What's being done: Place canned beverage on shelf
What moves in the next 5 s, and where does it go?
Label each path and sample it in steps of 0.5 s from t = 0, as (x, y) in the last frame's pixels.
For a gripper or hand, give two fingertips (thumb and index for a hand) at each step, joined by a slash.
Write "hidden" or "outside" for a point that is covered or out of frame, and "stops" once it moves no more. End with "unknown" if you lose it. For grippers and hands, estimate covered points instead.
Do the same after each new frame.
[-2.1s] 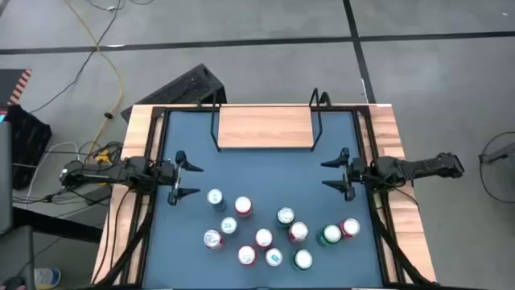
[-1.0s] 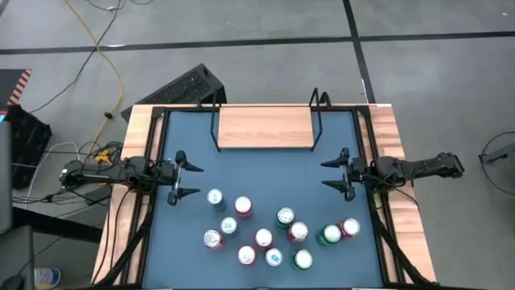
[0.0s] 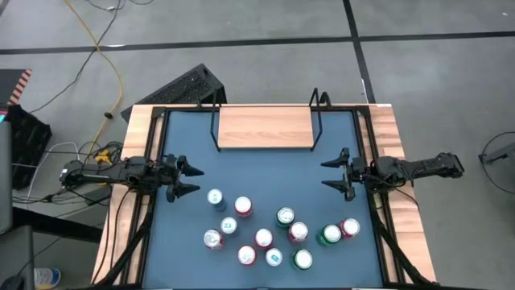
robot's left gripper: (204, 174)/(200, 188) (203, 164)/(202, 174) (200, 155)/(199, 159) (183, 135)/(174, 139) (180, 122)/(174, 127) (190, 123)/(186, 129) (186, 120)/(180, 127) (185, 119)/(180, 128) (211, 141)/(210, 152) (209, 165)/(214, 183) (216, 183)/(217, 203)
robot's right gripper: (322, 181)/(321, 166) (322, 181)/(321, 166) (322, 180)/(321, 165) (325, 176)/(322, 164) (350, 158)/(339, 148) (387, 140)/(376, 124) (375, 128)/(367, 117) (337, 138)/(341, 123) (316, 162)/(319, 143) (313, 173)/(315, 154) (308, 176)/(310, 157)

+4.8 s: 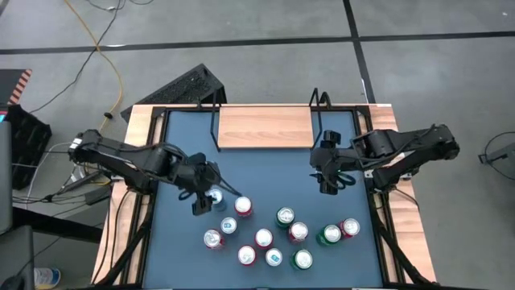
slim light blue can: (216, 201) (216, 201) (216, 201) (217, 201) (218, 199) (223, 168) (225, 128) (229, 107) (229, 101) stops
hand on the left: outside outside outside outside outside outside outside (190, 284)/(200, 263) (185, 277)/(190, 257) (183, 272)/(185, 253) (185, 271)/(190, 254)
robot's left gripper: (215, 181)/(217, 200) (216, 185)/(217, 205) (217, 190)/(219, 208) (219, 192)/(220, 204) (220, 194)/(220, 206) (227, 166)/(225, 179) (223, 110)/(223, 123) (231, 98)/(230, 110) (229, 89)/(228, 99) stops
robot's right gripper: (310, 174)/(312, 155) (306, 179)/(307, 161) (305, 182)/(306, 164) (306, 184)/(307, 166) (306, 184)/(307, 166) (302, 184)/(303, 167) (299, 185)/(300, 167) (297, 182)/(301, 164) (296, 181)/(299, 164) (293, 177)/(298, 160) (293, 177)/(297, 160)

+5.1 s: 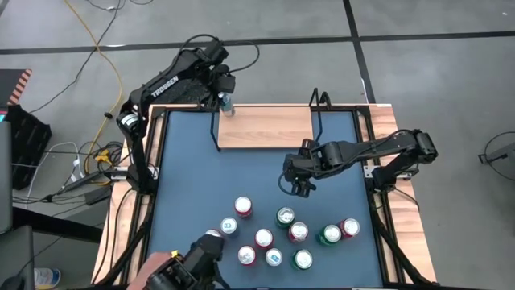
hand on the left: (186, 271)/(192, 254) (188, 271)/(194, 252) (190, 272)/(197, 252) (192, 273)/(200, 251) (192, 272)/(199, 246) (193, 272)/(200, 245) (197, 276)/(207, 250) outside outside outside outside
robot's left gripper: (229, 94)/(226, 104) (230, 94)/(227, 105) (230, 96)/(227, 107) (229, 100)/(226, 110) (230, 95)/(228, 107) (230, 92)/(228, 105) (237, 89)/(236, 103) (225, 65)/(230, 81) (199, 70)/(204, 87) (196, 64)/(202, 80) (197, 62)/(205, 77)
robot's right gripper: (292, 177)/(297, 161) (292, 177)/(296, 161) (292, 177)/(296, 161) (292, 177)/(296, 161) (292, 177)/(296, 161) (292, 177)/(296, 161) (289, 177)/(293, 161) (273, 167)/(277, 150) (241, 117)/(248, 101) (230, 100)/(235, 85) (222, 97)/(228, 84)

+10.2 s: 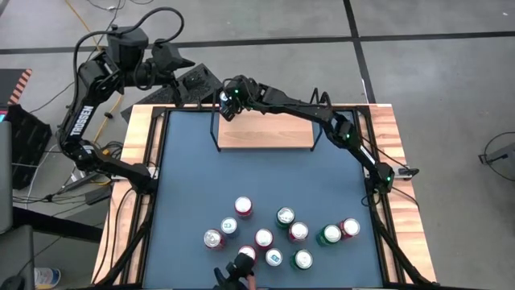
robot's right gripper: (226, 101)/(232, 95) (224, 101)/(230, 95) (225, 99)/(232, 94) (224, 100)/(232, 93) (223, 101)/(231, 94) (222, 103)/(230, 94) (221, 98)/(229, 88) (224, 101)/(226, 92) (225, 100)/(225, 100) (226, 104)/(226, 104) (224, 108)/(224, 108)

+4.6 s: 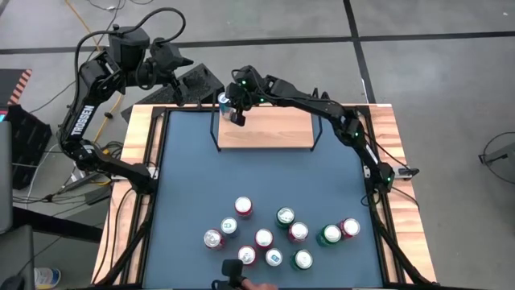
robot's left gripper: (194, 62)/(202, 78) (194, 62)/(202, 78) (193, 61)/(201, 77) (193, 61)/(201, 77) (193, 61)/(201, 77) (193, 61)/(202, 77) (204, 96)/(208, 111) (209, 146)/(216, 160) (214, 177)/(226, 189) (230, 208)/(242, 221) (221, 217)/(234, 225)
robot's right gripper: (226, 104)/(226, 104) (224, 109)/(224, 109) (223, 108)/(224, 108) (224, 105)/(224, 105) (225, 103)/(225, 103) (222, 101)/(222, 101) (261, 64)/(263, 59) (284, 68)/(289, 55) (288, 74)/(294, 61) (294, 72)/(300, 59) (297, 72)/(303, 59)

